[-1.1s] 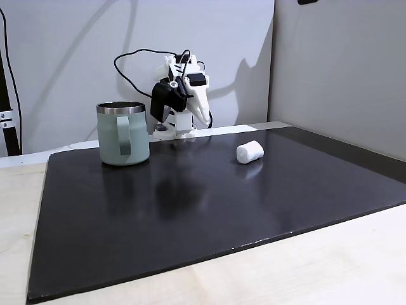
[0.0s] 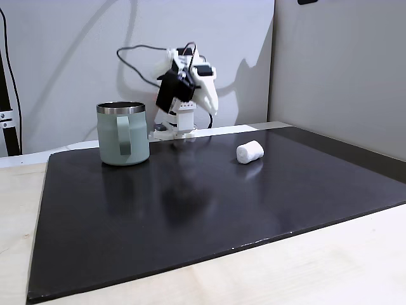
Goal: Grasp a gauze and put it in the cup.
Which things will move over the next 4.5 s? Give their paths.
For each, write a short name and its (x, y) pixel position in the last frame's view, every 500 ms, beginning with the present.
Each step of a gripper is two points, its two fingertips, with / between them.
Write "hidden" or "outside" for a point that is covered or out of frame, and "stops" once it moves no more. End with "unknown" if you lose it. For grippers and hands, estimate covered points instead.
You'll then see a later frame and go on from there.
white gauze roll: (250, 152) (250, 152) (250, 152) (250, 152) (249, 150) (228, 116) (202, 74) (143, 55) (126, 72) (124, 89)
white robot gripper: (214, 115)/(216, 112) (234, 110)/(241, 105) (238, 137)/(251, 136) (242, 155)/(260, 159) (245, 156)/(257, 159) (225, 123)/(234, 125) (201, 82)/(207, 83) (145, 64)/(145, 63) (129, 83)/(128, 81) (126, 99)/(124, 98)

